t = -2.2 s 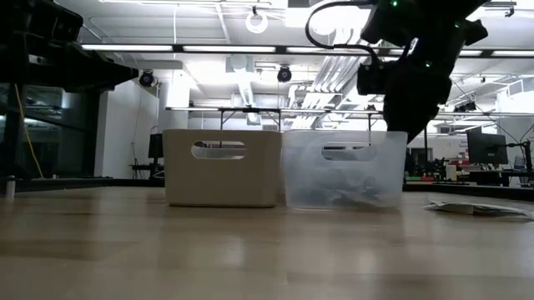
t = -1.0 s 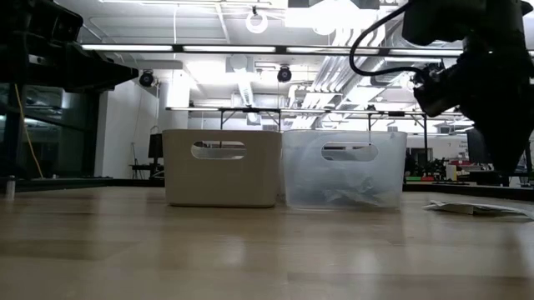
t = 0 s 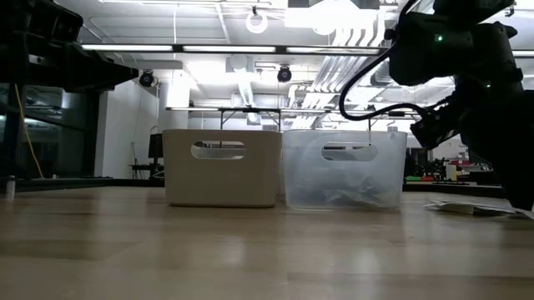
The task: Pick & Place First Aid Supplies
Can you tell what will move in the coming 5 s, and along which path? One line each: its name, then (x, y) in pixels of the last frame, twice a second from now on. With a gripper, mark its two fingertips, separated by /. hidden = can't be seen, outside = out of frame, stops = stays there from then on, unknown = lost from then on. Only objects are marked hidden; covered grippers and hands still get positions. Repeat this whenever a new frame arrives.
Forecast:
white flat packet: (484, 206) (472, 177) (457, 142) (345, 78) (275, 91) hidden hidden hidden hidden hidden hidden
robot's right gripper: (528, 219)/(526, 216) (532, 224)/(532, 223) (482, 163)/(482, 163) (350, 91)/(350, 91) (280, 108)/(280, 108) (254, 138)/(254, 138) (261, 145)/(266, 148) (288, 125)/(295, 129) (379, 117)/(387, 122) (487, 141)/(483, 148) outside/(519, 163)

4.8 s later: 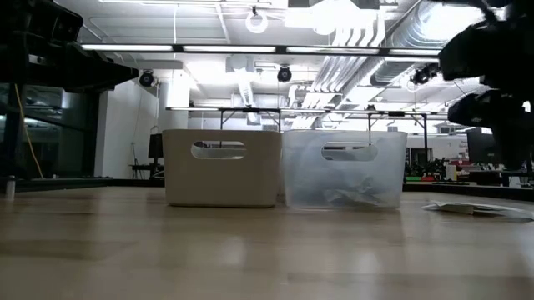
off-white flat packet: (486, 210) (486, 210) (486, 210) (488, 211) (484, 198) (457, 144) (395, 28) (310, 42) (257, 91) (251, 132) hidden
robot's right gripper: outside/(515, 165) outside/(510, 169) outside/(506, 199) outside/(524, 224) outside (519, 114)/(519, 115) outside (326, 38)/(326, 38) (265, 82)/(265, 82) (262, 133)/(262, 133) (262, 145)/(265, 144)

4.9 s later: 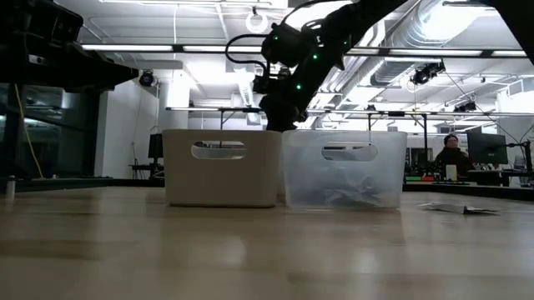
small gray sachet: (456, 208) (456, 208) (456, 208) (456, 208) (457, 208) (458, 208) (456, 204) (475, 130) hidden hidden hidden
robot's right gripper: (264, 146)/(266, 145) (277, 127)/(285, 127) (380, 121)/(390, 124) (432, 150)/(459, 158) (459, 183)/(482, 192) (463, 212)/(474, 214) (478, 221)/(484, 220) (490, 173)/(491, 173) outside outside outside

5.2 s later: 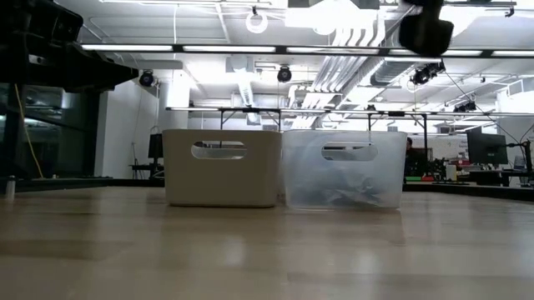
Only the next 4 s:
small gray sachet: hidden (340, 66) (336, 123) (342, 189) (343, 194) stops
robot's right gripper: outside (343, 71)/(343, 71) (342, 124)/(342, 124) (341, 132)/(338, 137) (356, 109)/(361, 125) (402, 73)/(393, 96) (440, 62)/(416, 84) (461, 71)/(432, 88) (453, 74)/(427, 92)

